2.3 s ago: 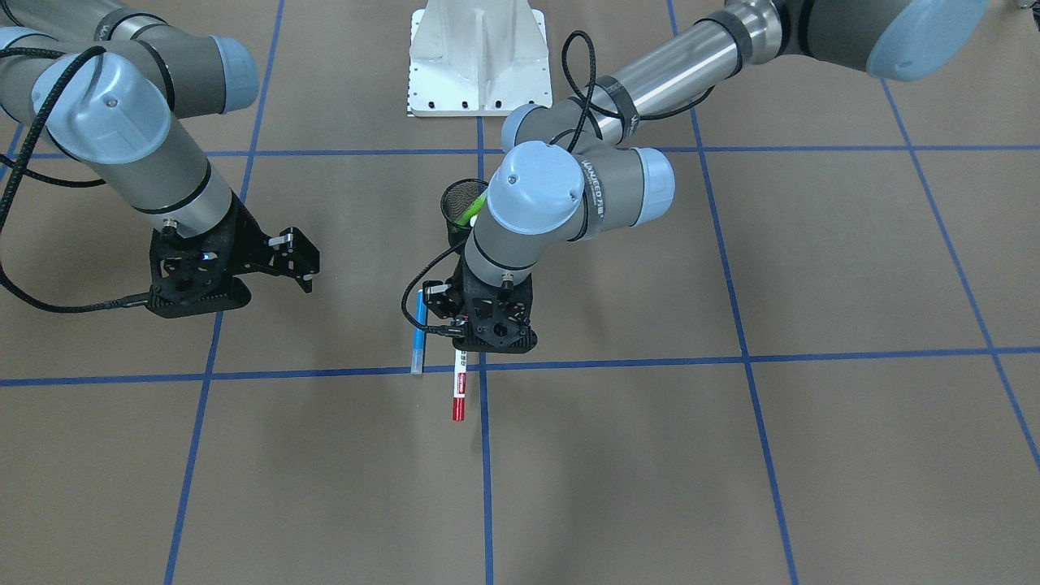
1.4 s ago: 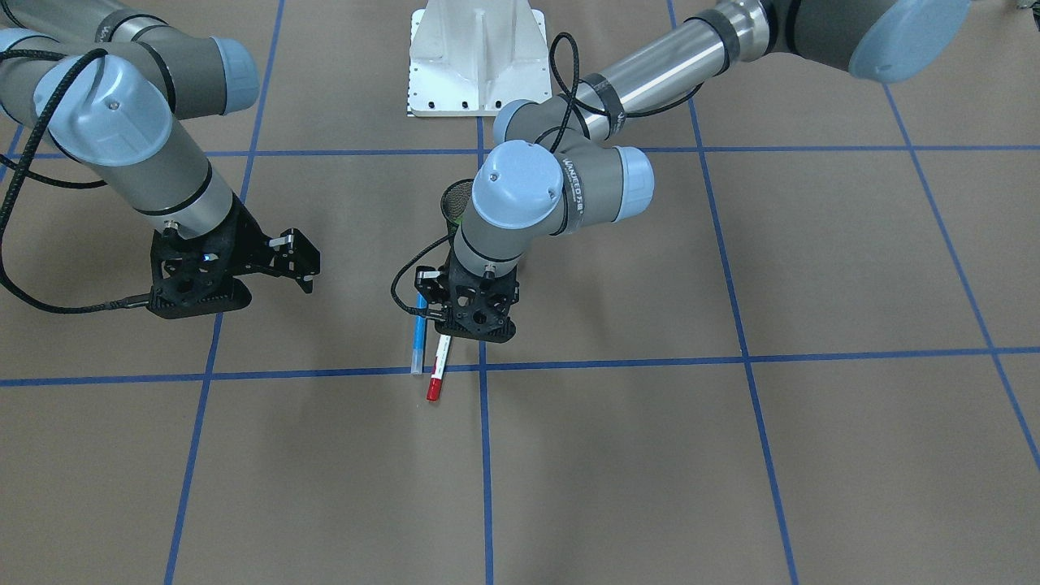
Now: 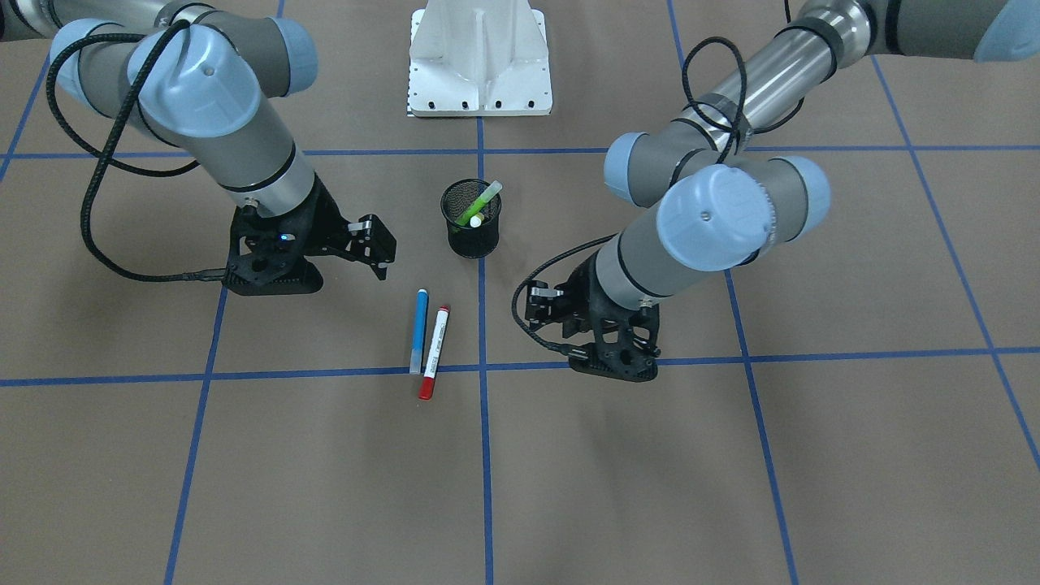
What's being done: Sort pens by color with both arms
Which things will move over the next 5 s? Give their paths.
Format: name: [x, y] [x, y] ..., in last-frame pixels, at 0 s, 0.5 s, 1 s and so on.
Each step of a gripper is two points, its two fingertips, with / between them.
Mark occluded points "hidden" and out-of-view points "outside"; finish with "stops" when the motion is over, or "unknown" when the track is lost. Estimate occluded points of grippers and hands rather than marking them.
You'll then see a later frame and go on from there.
robot's left gripper: [564, 330]/[534, 324] [638, 324]/[605, 319] [680, 320]/[648, 318] [730, 323]/[699, 320] [778, 321]/[737, 313] [851, 318]/[787, 303] [869, 315]/[804, 299] [883, 317]/[817, 301] [886, 317]/[820, 301] stops
robot's right gripper: [384, 274]/[316, 277] [455, 248]/[390, 244] [479, 243]/[423, 222] [483, 238]/[440, 205] [477, 212]/[445, 171] [480, 199]/[457, 155] [479, 198]/[466, 154] [494, 212]/[485, 170] [494, 218]/[488, 177] [487, 216]/[483, 175] [496, 210]/[492, 171]

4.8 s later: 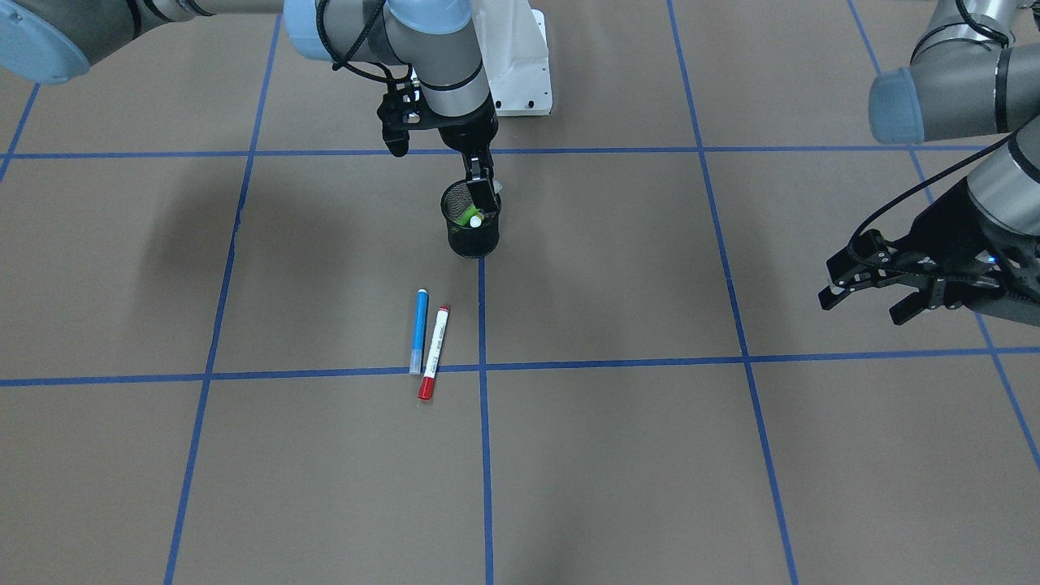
green marker: [476, 206] [476, 206] [476, 206] [476, 206] [475, 206] [475, 205] [473, 205] [472, 201] [478, 184] [483, 166] [484, 169]
robot's right gripper: [491, 211]/[487, 170] [497, 209]/[493, 173] [493, 207]/[489, 174] [494, 205]/[490, 172] [494, 203]/[491, 177] [494, 201]/[492, 179] [492, 198]/[490, 185] [492, 194]/[491, 185] [491, 178]/[490, 169] [498, 150]/[497, 140] [516, 120]/[511, 112]

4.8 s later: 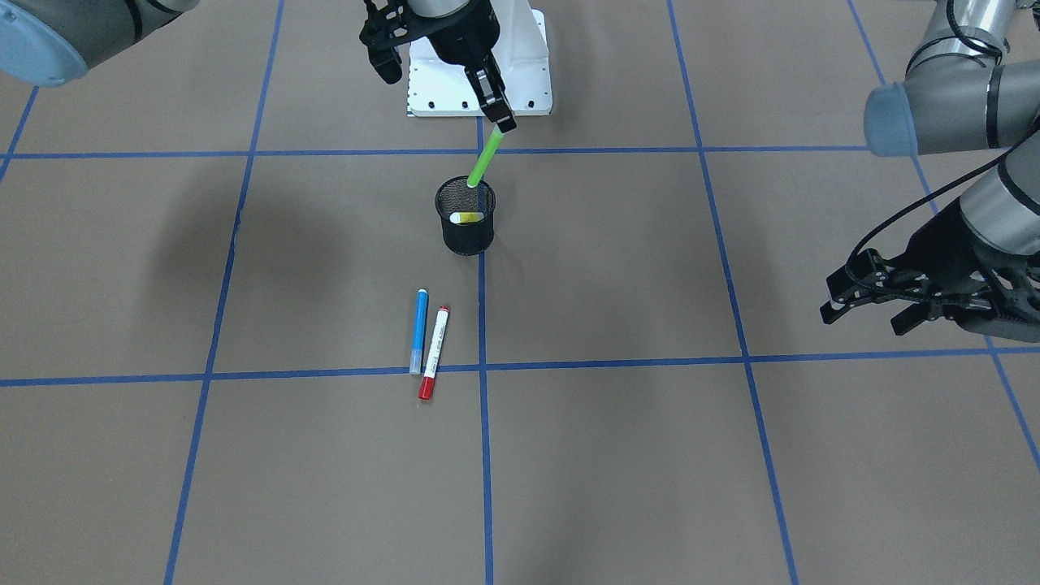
green marker: [486, 156] [481, 184] [476, 212] [473, 245] [472, 292] [471, 339] [461, 354] [451, 361] stops
robot's left gripper: [891, 330]/[825, 318] [885, 329]/[820, 318] [853, 317]/[791, 311] [803, 291]/[745, 287] [805, 274]/[748, 271] [807, 273]/[750, 270] [807, 273]/[750, 270] [805, 273]/[748, 270] [779, 268]/[722, 264] [695, 253]/[636, 247] [614, 242]/[553, 232]
robot's right gripper: [510, 129]/[507, 121] [512, 123]/[506, 117] [498, 151]/[488, 148] [485, 211]/[472, 209] [487, 270]/[473, 268] [481, 311]/[468, 310] [475, 316]/[462, 316] [486, 316]/[443, 314] [467, 314]/[401, 313] [390, 323]/[321, 322] [316, 337]/[244, 339]

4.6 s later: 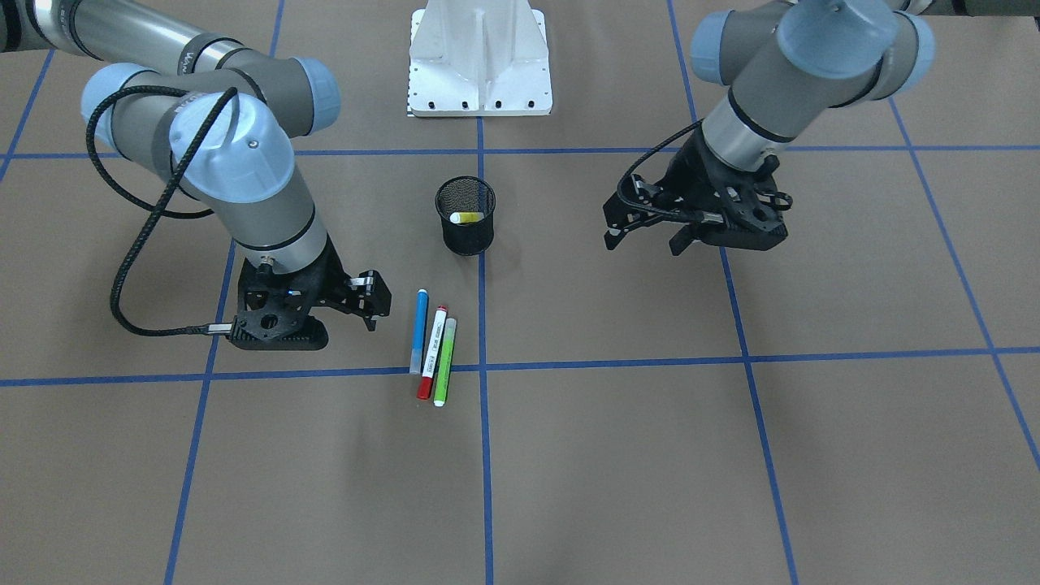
robot's left gripper: [670, 251]/[610, 244] [597, 238]/[535, 227] [539, 214]/[478, 198] [501, 198]/[445, 181] [474, 204]/[418, 191] [471, 216]/[416, 205] [480, 224]/[427, 211] [477, 220]/[433, 209] [467, 218]/[434, 208] stops
robot's right gripper: [371, 326]/[302, 325] [297, 341]/[225, 343] [262, 347]/[188, 350] [251, 351]/[177, 353] [209, 363]/[131, 366] [193, 381]/[115, 386] stops

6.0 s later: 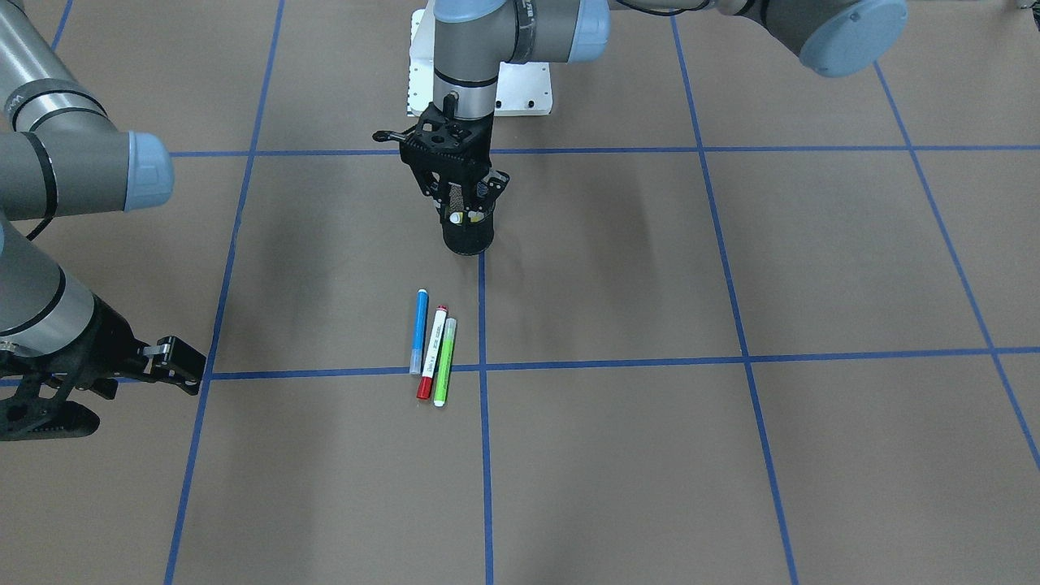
yellow marker: [468, 218] [468, 218] [468, 216] [463, 199] [459, 192] [453, 224] hidden hidden hidden hidden hidden
robot's left gripper: [465, 228]/[444, 221] [463, 228]/[447, 223] [459, 226]/[448, 223] [453, 212]/[442, 208] [455, 194]/[442, 189] [455, 250]/[440, 247] [484, 335]/[469, 333] [502, 374]/[489, 373] [492, 361]/[479, 360] [470, 348]/[458, 347] [467, 346]/[450, 346]

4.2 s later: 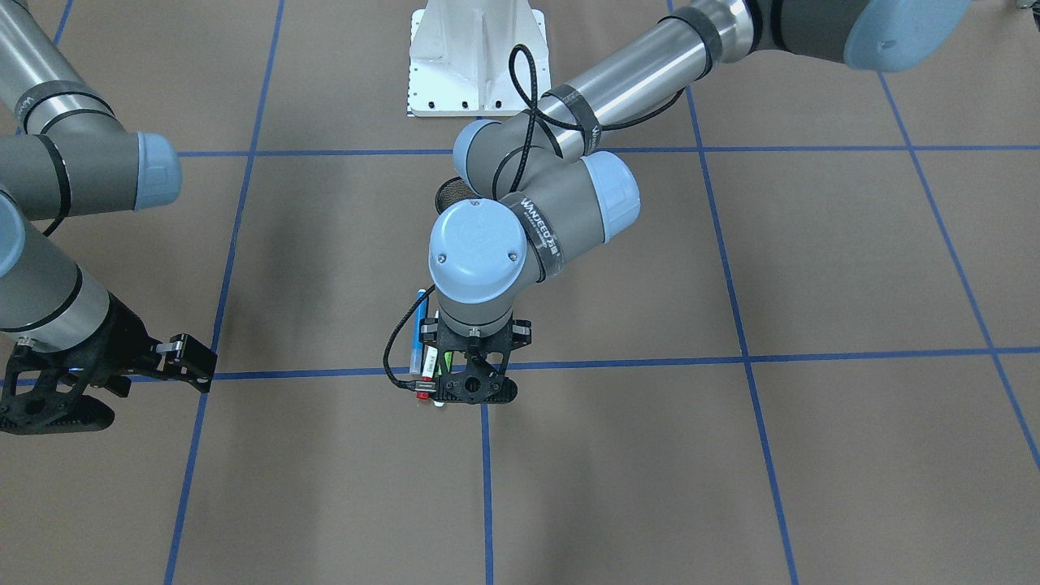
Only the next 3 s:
robot's left gripper: [481, 352]/[468, 351] [466, 346]/[453, 345] [471, 349]/[447, 348] [521, 369]/[466, 367] [699, 384]/[631, 377] [903, 358]/[837, 341] outside/[980, 286]
robot's right gripper: [206, 386]/[130, 390] [205, 386]/[130, 390] [205, 386]/[130, 390] [207, 387]/[132, 392] [197, 391]/[120, 397] [111, 417]/[27, 427] [24, 427]/outside

